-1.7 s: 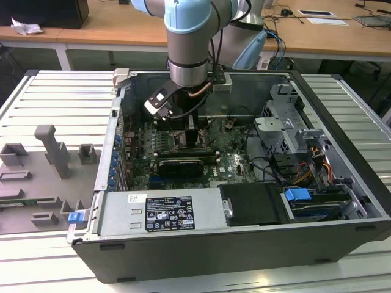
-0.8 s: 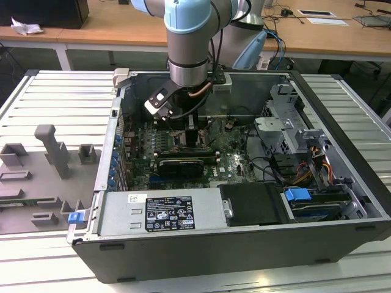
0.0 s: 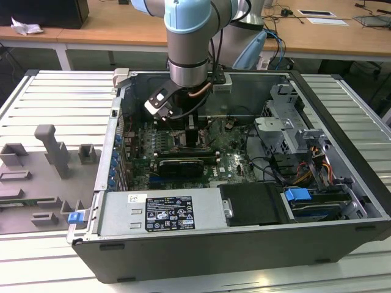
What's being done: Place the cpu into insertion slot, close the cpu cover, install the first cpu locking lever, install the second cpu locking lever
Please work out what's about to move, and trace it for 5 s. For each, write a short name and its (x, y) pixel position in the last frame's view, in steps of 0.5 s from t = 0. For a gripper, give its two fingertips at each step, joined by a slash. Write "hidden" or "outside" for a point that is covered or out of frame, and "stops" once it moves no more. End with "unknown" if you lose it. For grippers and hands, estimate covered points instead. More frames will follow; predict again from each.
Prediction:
gripper: (192, 149)/(190, 135) (192, 147)/(190, 133) (192, 144)/(191, 136) (191, 140)/(191, 139) (191, 139)/(191, 139) stops

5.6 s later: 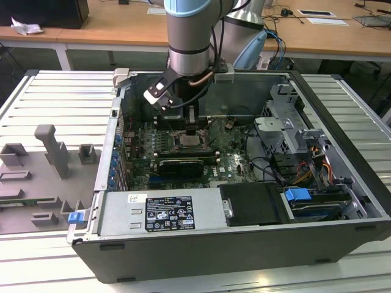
gripper: (191, 136)/(191, 136) (191, 136)/(191, 136) (192, 136)/(191, 135) (191, 134)/(191, 134) (191, 134)/(191, 134) (191, 132)/(191, 132) (191, 132)/(191, 132) (191, 131)/(190, 131) (190, 130)/(190, 130) (191, 125)/(191, 124) (191, 122)/(191, 122)

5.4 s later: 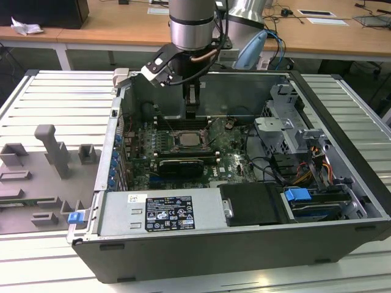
gripper: (191, 121)/(191, 120) (191, 115)/(191, 114) (190, 106)/(190, 105) (190, 100)/(190, 100) (199, 104)/(199, 104) (205, 108)/(205, 108) (207, 110)/(207, 110) (208, 110)/(208, 110) (209, 112)/(209, 111) (213, 114)/(213, 114) (215, 119)/(215, 119)

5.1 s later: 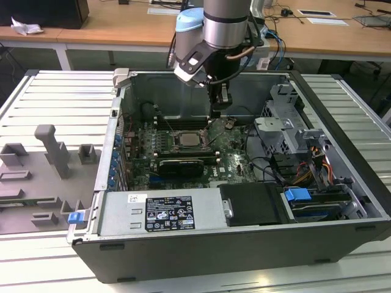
metal cpu socket cover: (209, 132) (209, 132) (209, 132) (209, 132) (209, 132) (207, 131) (205, 131) (201, 132) (195, 136) (190, 140) (190, 140)
gripper: (215, 119)/(215, 119) (218, 121)/(218, 121) (223, 122)/(223, 122) (229, 124)/(229, 124) (230, 127)/(230, 127) (223, 128)/(223, 128) (216, 128)/(215, 128) (208, 130)/(208, 130) (199, 134)/(199, 134) (195, 134)/(195, 134) (194, 134)/(194, 134)

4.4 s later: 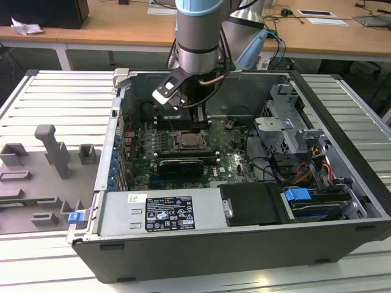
gripper: (196, 134)/(196, 134) (194, 134)/(194, 134) (194, 134)/(194, 134) (193, 135)/(193, 135) (193, 133)/(193, 133) (194, 128)/(193, 128) (194, 122)/(194, 122) stops

